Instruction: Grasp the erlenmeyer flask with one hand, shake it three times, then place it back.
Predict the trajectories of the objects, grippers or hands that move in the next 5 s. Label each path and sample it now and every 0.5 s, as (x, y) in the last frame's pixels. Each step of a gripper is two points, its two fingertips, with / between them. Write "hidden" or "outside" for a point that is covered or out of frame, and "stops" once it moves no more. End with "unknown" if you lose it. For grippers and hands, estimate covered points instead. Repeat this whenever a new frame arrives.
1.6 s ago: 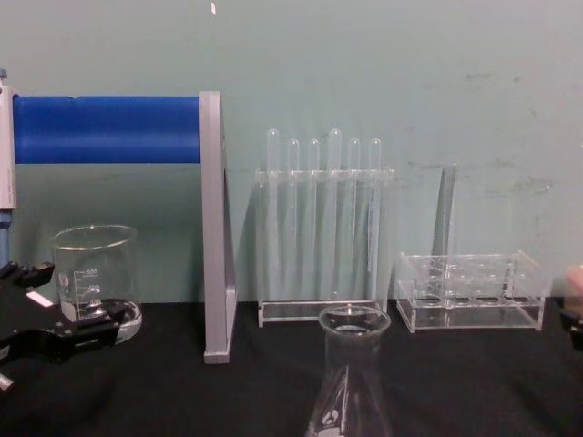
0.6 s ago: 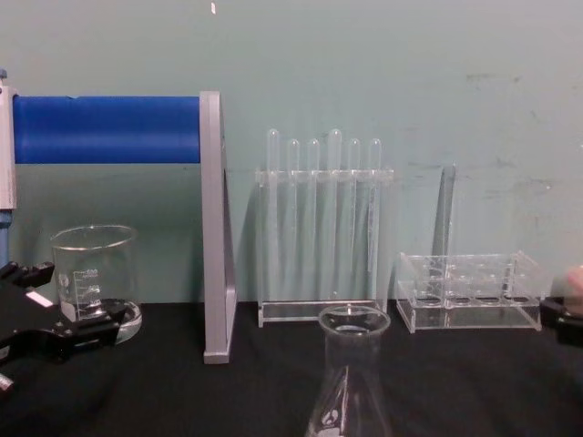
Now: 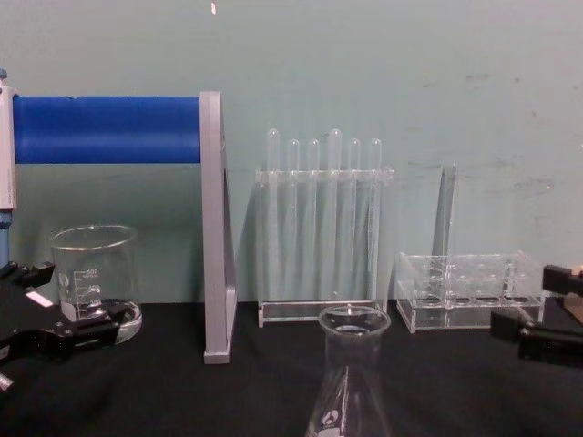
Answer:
glass erlenmeyer flask: (349, 419) (349, 419) (349, 419) (349, 419) (349, 419) (349, 419) (349, 419) (349, 419) (349, 419) (349, 418) (357, 404)
robot's right gripper: (495, 316)/(547, 274) (452, 350)/(496, 298) (397, 377)/(437, 319) (350, 379)/(393, 330) (322, 382)/(366, 331) (316, 380)/(361, 329) (317, 379)/(362, 328) (317, 380)/(362, 328) (318, 378)/(360, 329) (327, 365)/(350, 339) (329, 363)/(349, 341)

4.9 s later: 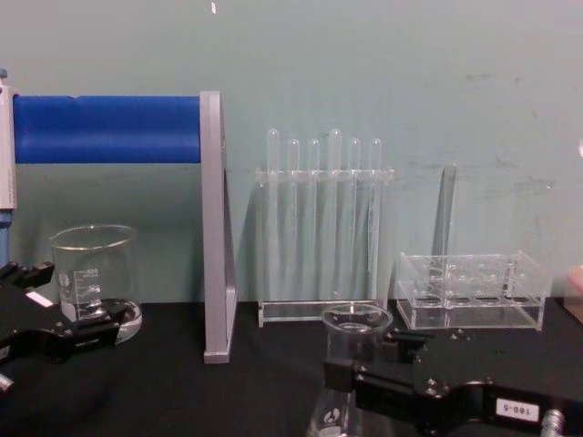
glass erlenmeyer flask: (351, 417) (380, 352) (410, 287) (457, 242) (509, 232) (437, 244) (303, 273) (356, 259) (428, 251) (512, 246) (480, 250)
robot's right gripper: (329, 363)/(349, 341) (330, 362)/(350, 340) (363, 238)/(389, 224) (463, 148)/(497, 140) (513, 158)/(549, 152) (426, 165)/(458, 156) (249, 198)/(282, 181) (284, 190)/(316, 176) (500, 166)/(534, 158) outside (475, 173)/(507, 164)

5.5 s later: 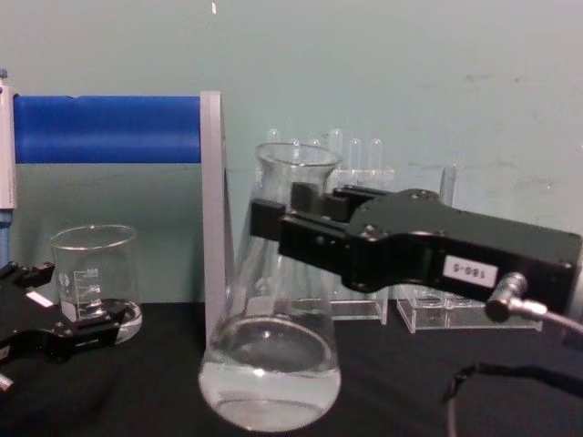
glass erlenmeyer flask: (278, 298) (346, 269) (416, 261) (485, 253) (483, 255) (375, 272) (433, 256) (544, 244) (553, 247) (455, 259) (378, 268)
robot's right gripper: (258, 211)/(292, 195) (336, 188)/(368, 176) (560, 166)/outside outside (408, 186)/(439, 175) (289, 206)/(321, 192) (418, 177)/(450, 168) outside outside (398, 191)/(429, 180) (334, 196)/(364, 183)

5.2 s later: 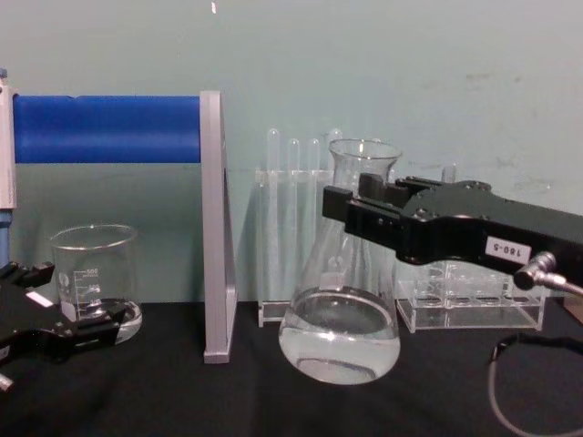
glass erlenmeyer flask: (347, 271) (348, 281) (353, 313) (355, 346) (351, 372) (348, 390) (345, 396) (342, 403) (341, 408) stops
robot's right gripper: (331, 196)/(361, 183) (331, 203)/(361, 190) (339, 232)/(368, 218) (335, 273)/(362, 257) (330, 301)/(356, 282) (328, 326)/(352, 306) (319, 336)/(342, 314) (315, 346)/(338, 323) (317, 353)/(340, 330) stops

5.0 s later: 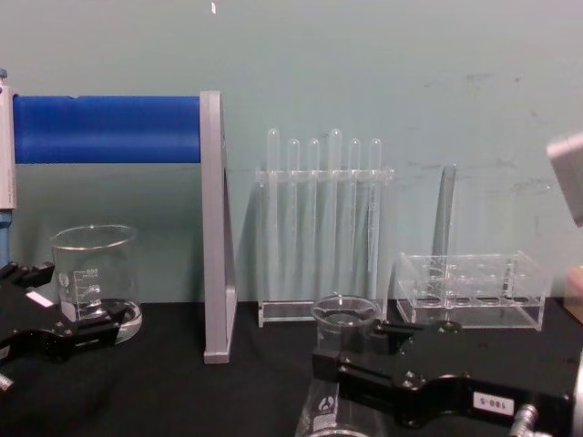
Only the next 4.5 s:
robot's right gripper: (318, 355)/(341, 333) (310, 364)/(348, 328) (304, 372)/(356, 322) (304, 372)/(356, 322) (314, 395)/(364, 340) (397, 404)/(447, 348) (473, 289)/(541, 258) (491, 293)/(565, 273) (468, 328)/(537, 309) (466, 331)/(535, 313)

